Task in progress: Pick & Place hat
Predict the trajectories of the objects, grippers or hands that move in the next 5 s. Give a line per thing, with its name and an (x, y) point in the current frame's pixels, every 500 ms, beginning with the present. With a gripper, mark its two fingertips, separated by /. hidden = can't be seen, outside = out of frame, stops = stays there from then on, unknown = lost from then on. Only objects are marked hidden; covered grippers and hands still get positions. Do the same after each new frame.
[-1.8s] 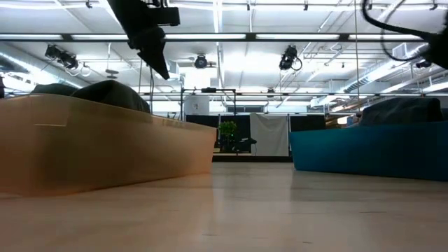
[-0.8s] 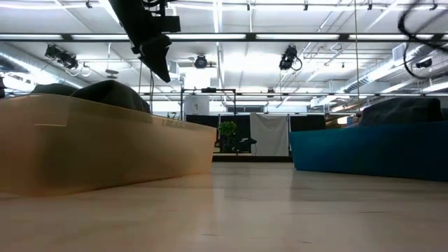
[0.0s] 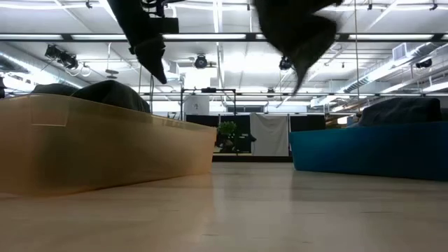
dark gray fabric hat: (294, 24) (206, 51) (171, 51) (212, 81) (204, 76) (193, 69) (187, 71) (180, 72) (151, 62) (124, 59) (112, 68)
robot's left gripper: (164, 79)/(165, 81) (137, 75)/(136, 77) (124, 58)/(124, 58) (164, 24)/(163, 20) (199, 41)/(199, 40) (204, 49)/(205, 50) (195, 63)/(195, 63) (183, 71)/(183, 71) (146, 63)/(147, 63) (116, 82)/(117, 81) (104, 93)/(104, 92)
robot's right gripper: (294, 15)/(294, 15) (217, 58)/(217, 58) (186, 53)/(186, 53) (224, 72)/(224, 72) (219, 68)/(219, 68) (212, 66)/(213, 66) (210, 66)/(211, 66) (224, 72)/(227, 71) (274, 80)/(276, 78) stops

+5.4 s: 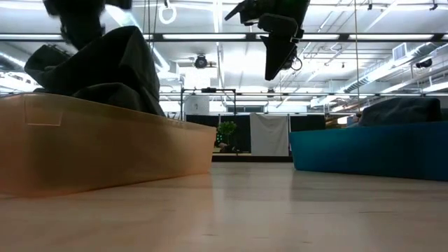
robot's left gripper: (105, 72)/(105, 64) (106, 23)/(109, 16) (96, 36)/(99, 31) (98, 2)/outside (104, 16)/(99, 9) (115, 37)/(112, 32) (122, 66)/(121, 60) stops
robot's right gripper: (269, 79)/(271, 78) (307, 49)/(307, 49) (324, 43)/(318, 47) (352, 21)/(345, 27) (359, 29)/(351, 35) (368, 33)/(358, 39) (366, 39)/(355, 45) (365, 50)/(354, 57) stops

